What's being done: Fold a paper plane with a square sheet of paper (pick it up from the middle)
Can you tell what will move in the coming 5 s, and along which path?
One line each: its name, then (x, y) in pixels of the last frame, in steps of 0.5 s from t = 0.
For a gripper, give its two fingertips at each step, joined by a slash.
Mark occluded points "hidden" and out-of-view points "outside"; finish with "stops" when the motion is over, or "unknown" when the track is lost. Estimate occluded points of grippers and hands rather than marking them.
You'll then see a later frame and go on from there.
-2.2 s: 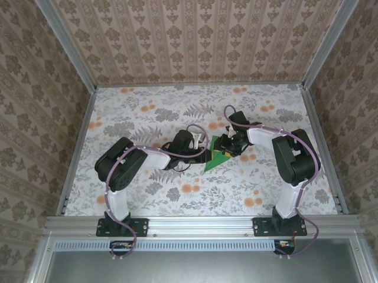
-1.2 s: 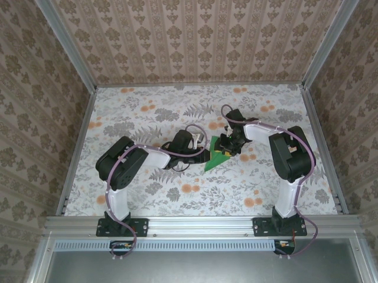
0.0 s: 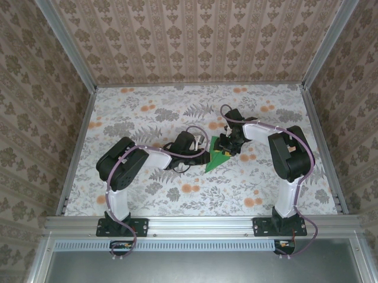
robot's left gripper: (208, 159)/(210, 159) (209, 155)/(210, 154) (212, 157)/(214, 157) (210, 160)/(212, 159) (209, 160)/(211, 160) (209, 161)/(210, 161) (209, 161)/(209, 161) (209, 161)/(209, 161) (209, 161)/(209, 161) (208, 162)/(208, 162) (202, 165)/(202, 165)
robot's right gripper: (216, 153)/(224, 156) (216, 153)/(224, 156) (216, 153)/(224, 156) (216, 153)/(224, 156) (216, 153)/(224, 156) (216, 153)/(224, 156) (215, 150)/(223, 154) (214, 146)/(217, 147) (212, 155)/(212, 155) (216, 153)/(216, 154) (209, 156)/(210, 157)

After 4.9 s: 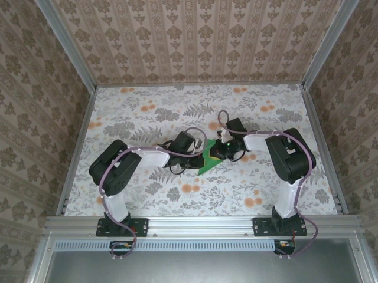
robot's right gripper: (209, 156)/(210, 157) (212, 150)/(213, 150) (218, 142)/(219, 142) (208, 147)/(209, 148) (224, 132)/(225, 133) (207, 145)/(208, 146) (208, 156)/(209, 157) stops

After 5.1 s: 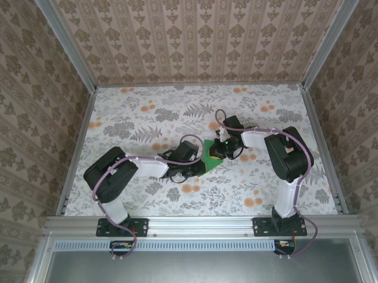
robot's left gripper: (202, 171)/(204, 170) (200, 177)/(200, 177) (195, 168)/(195, 168) (204, 165)/(204, 165) (202, 171)/(203, 171) (203, 171)/(203, 171) (203, 171)/(203, 171) (202, 172)/(202, 172) (202, 172)/(202, 172) (200, 158)/(209, 156) (175, 150)/(192, 145)
robot's right gripper: (210, 157)/(211, 157) (210, 157)/(210, 157) (210, 157)/(210, 157) (210, 157)/(210, 157) (210, 157)/(211, 157) (204, 161)/(205, 161) (204, 166)/(205, 166) (210, 152)/(211, 152) (221, 135)/(222, 135) (222, 133)/(227, 136) (211, 148)/(216, 152)

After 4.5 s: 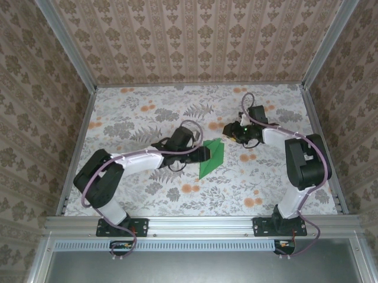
green folded paper: (211, 156) (211, 156) (210, 156) (206, 144) (198, 124) (194, 123) hidden hidden hidden hidden (176, 143)
robot's left gripper: (199, 157)/(209, 156) (175, 150)/(192, 145) (168, 151)/(185, 145) (167, 153)/(183, 145) (177, 148)/(189, 139) (185, 140)/(192, 133) (187, 136)/(189, 135) (169, 137)/(169, 137) (163, 141)/(166, 142) (163, 145)/(178, 143) (141, 154)/(156, 145)
robot's right gripper: (222, 133)/(227, 136) (211, 149)/(216, 152) (205, 151)/(209, 154) (205, 154)/(206, 155) (194, 123)/(194, 124) (190, 123)/(190, 124) (190, 124)/(191, 126) (206, 128)/(210, 133) (212, 134)/(218, 139) (205, 140)/(212, 143) (171, 151)/(177, 152)

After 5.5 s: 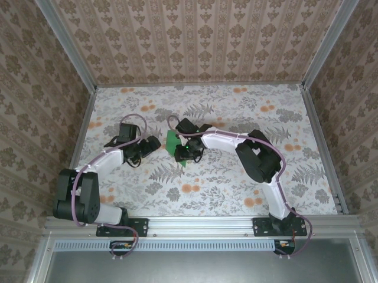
green folded paper: (177, 146) (184, 146) (185, 146) stops
robot's left gripper: (143, 155)/(157, 145) (152, 154)/(165, 145) (164, 156)/(175, 147) (173, 160)/(181, 152) (178, 157)/(184, 152) (180, 155)/(184, 151) (183, 149)/(186, 145) stops
robot's right gripper: (178, 160)/(184, 159) (192, 156)/(198, 154) (188, 153)/(193, 153) (191, 154)/(196, 155) (193, 152)/(197, 154) (194, 152)/(198, 154) (194, 152)/(198, 154) (194, 147)/(202, 149) (186, 160)/(195, 152) (187, 158)/(194, 150) (190, 154)/(193, 151)

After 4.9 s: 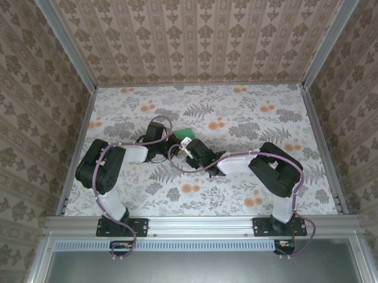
green folded paper: (188, 144) (187, 148) (185, 147) (181, 149) stops
robot's left gripper: (185, 147)/(185, 147) (172, 145)/(176, 139) (165, 152)/(170, 145) (173, 151)/(177, 147) (176, 154)/(179, 150) stops
robot's right gripper: (190, 155)/(194, 150) (191, 156)/(191, 155) (191, 156)/(191, 155) (185, 155)/(185, 155) (183, 157)/(183, 157) (183, 157)/(184, 157) (184, 159)/(187, 160) (184, 156)/(190, 154) (183, 164)/(192, 155) (185, 160)/(190, 154) (189, 157)/(189, 157)

